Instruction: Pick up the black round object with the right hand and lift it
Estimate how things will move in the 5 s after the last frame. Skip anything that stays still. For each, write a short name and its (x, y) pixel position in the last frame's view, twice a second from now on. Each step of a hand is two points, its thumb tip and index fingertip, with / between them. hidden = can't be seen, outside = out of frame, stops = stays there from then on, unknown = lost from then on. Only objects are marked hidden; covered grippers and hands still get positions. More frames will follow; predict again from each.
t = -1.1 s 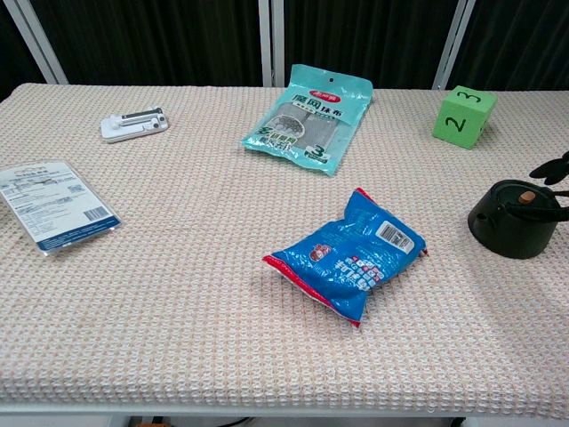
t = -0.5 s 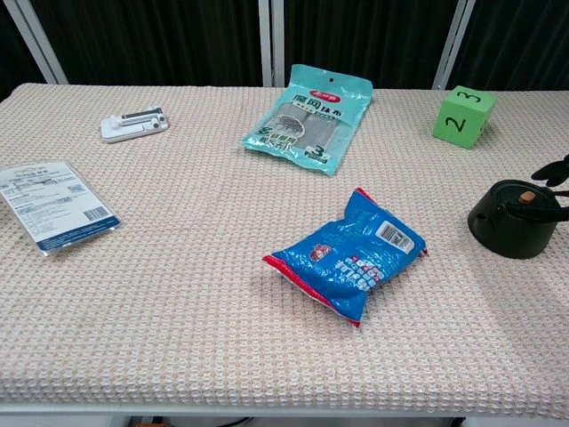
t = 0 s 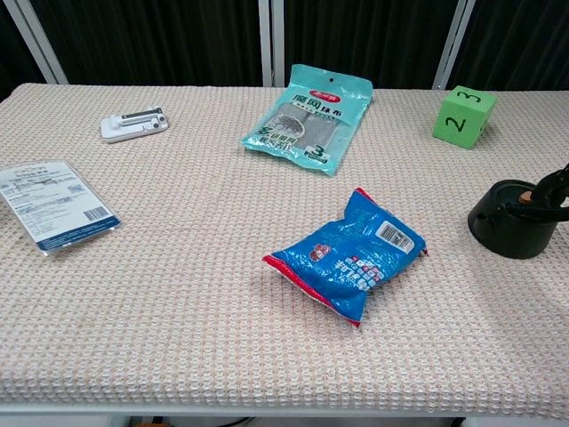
black round teapot: (515, 219) (514, 219) (514, 220) (514, 220) (514, 221) (518, 222) (525, 227) (531, 233) (543, 245) (556, 202) (554, 179)
right robot hand: (551, 185)/(530, 201) (557, 157)/(527, 210) (556, 159)/(533, 217) (557, 168)/(542, 225) (557, 178)/(551, 246) (561, 187)/(562, 258) (558, 182)/(567, 250) (555, 179)/(563, 235) (557, 176)/(547, 223) (562, 127)/(554, 179) (564, 96)/(560, 148)

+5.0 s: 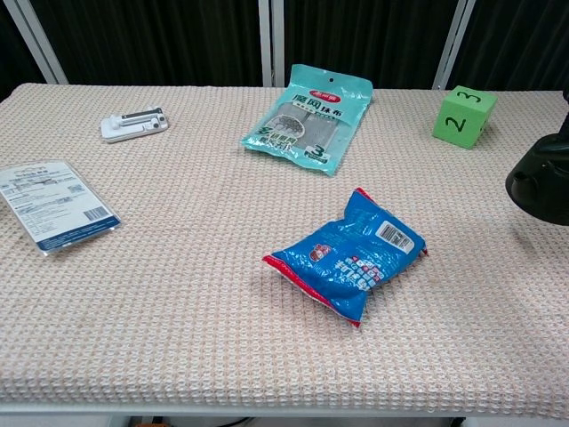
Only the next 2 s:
black round teapot: (553, 178) (549, 169) (545, 158) (533, 141) (529, 126)
right robot hand: (565, 94)/(560, 147) (565, 90)/(561, 130) (557, 79)/(555, 120) (533, 67)/(534, 110) (514, 63)/(522, 103)

